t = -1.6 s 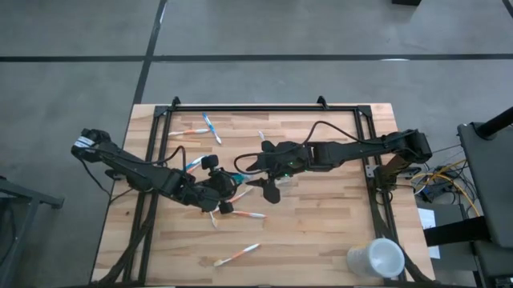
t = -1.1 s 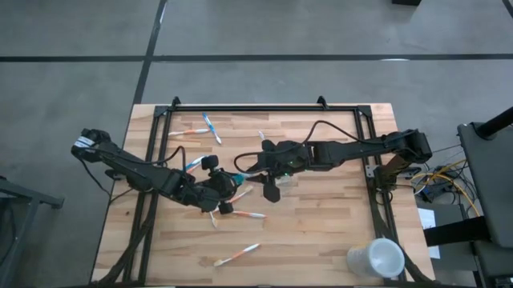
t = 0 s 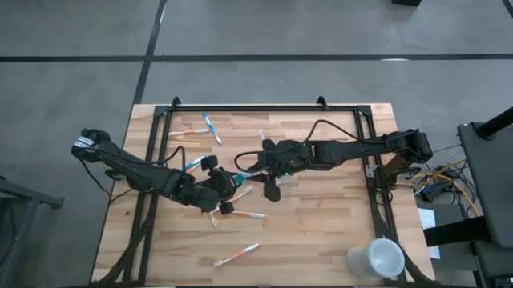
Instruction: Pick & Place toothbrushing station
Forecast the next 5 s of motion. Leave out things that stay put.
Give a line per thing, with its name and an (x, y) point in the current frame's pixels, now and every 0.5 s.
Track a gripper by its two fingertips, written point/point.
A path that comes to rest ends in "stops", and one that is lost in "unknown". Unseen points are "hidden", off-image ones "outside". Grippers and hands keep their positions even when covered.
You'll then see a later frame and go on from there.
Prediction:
teal toothpaste tube: (244, 176) (245, 178) (246, 178) (247, 175) (256, 173) (265, 168) hidden hidden hidden hidden hidden
robot's left gripper: (238, 173)/(241, 183) (239, 175)/(241, 185) (239, 178)/(243, 189) (238, 168)/(243, 180) (238, 174)/(243, 187) (230, 162)/(237, 175) (225, 152)/(233, 163) (221, 147)/(230, 158) stops
robot's right gripper: (248, 179)/(248, 174) (248, 179)/(248, 174) (248, 179)/(248, 174) (248, 178)/(248, 173) (253, 176)/(253, 171) (264, 169)/(265, 164) (271, 158)/(273, 154) (274, 160)/(276, 157) (276, 164)/(278, 161) (275, 167)/(277, 164) (275, 170)/(277, 166)

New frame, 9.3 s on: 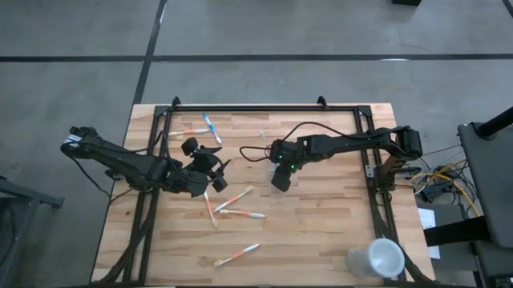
robot's left gripper: (221, 147)/(230, 158) (221, 147)/(230, 158) (221, 147)/(230, 158) (221, 147)/(230, 158) (218, 144)/(226, 156) (214, 141)/(223, 152) (214, 141)/(223, 152) (213, 141)/(222, 153) (212, 143)/(220, 155) (215, 153)/(221, 166) (215, 153)/(221, 165)
robot's right gripper: (275, 175)/(277, 170) (274, 177)/(277, 170) (270, 177)/(274, 168) (265, 171)/(268, 162) (262, 169)/(265, 160) (247, 170)/(248, 160) (245, 159)/(246, 147) (270, 144)/(272, 132) (312, 143)/(313, 132) (321, 143)/(323, 134) (315, 156)/(319, 148)

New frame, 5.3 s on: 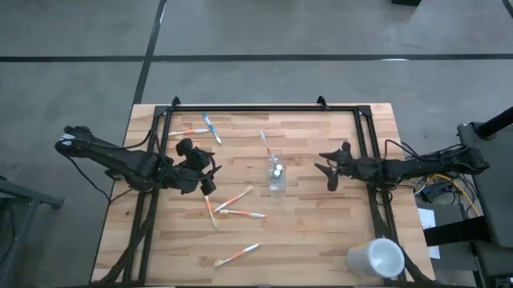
robot's left gripper: (215, 153)/(221, 165) (213, 151)/(221, 163) (213, 151)/(221, 162) (213, 149)/(221, 160) (213, 149)/(222, 159) (217, 162)/(225, 172) (224, 180)/(227, 192) (233, 167)/(237, 177) (244, 171)/(248, 181) (249, 176)/(252, 187) (246, 179)/(250, 189)
robot's right gripper: (315, 164)/(318, 155) (315, 164)/(319, 155) (320, 152)/(324, 146) (324, 155)/(327, 147) stops

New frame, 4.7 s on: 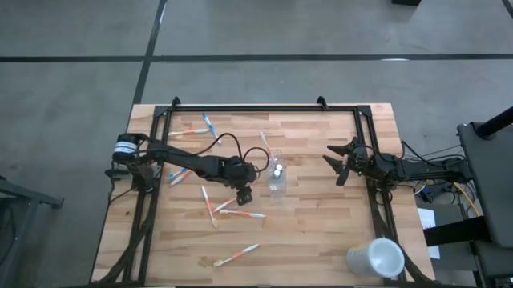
orange and white toothbrush: (233, 199) (233, 199) (229, 193) (235, 181) (251, 159) (263, 150) (270, 144) (273, 145) (272, 149) (271, 152) (271, 155)
orange and white toothbrush: (209, 206) (208, 206) (202, 206) (192, 208) stops
robot's left gripper: (247, 178)/(251, 189) (245, 180)/(249, 190) (245, 183)/(246, 186) (249, 175)/(249, 175) (264, 147)/(264, 147) (261, 135)/(261, 136) (273, 126)/(273, 126) (275, 128)/(276, 128) (275, 133)/(275, 134) (274, 140)/(274, 141) (273, 139)/(275, 142)

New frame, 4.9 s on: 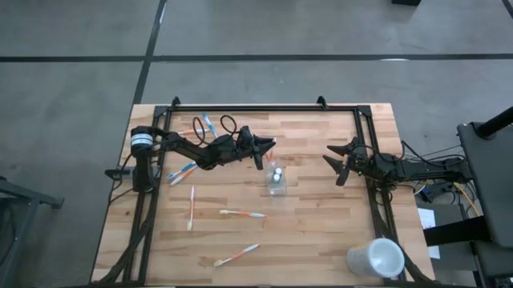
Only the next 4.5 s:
robot's left gripper: (273, 139)/(275, 142) (273, 135)/(275, 138) (263, 129)/(266, 138) (232, 154)/(234, 166) (218, 193)/(217, 205) (218, 195)/(217, 206) (222, 200)/(222, 211) (222, 207)/(223, 218) (222, 207)/(223, 216) (222, 209)/(222, 210)

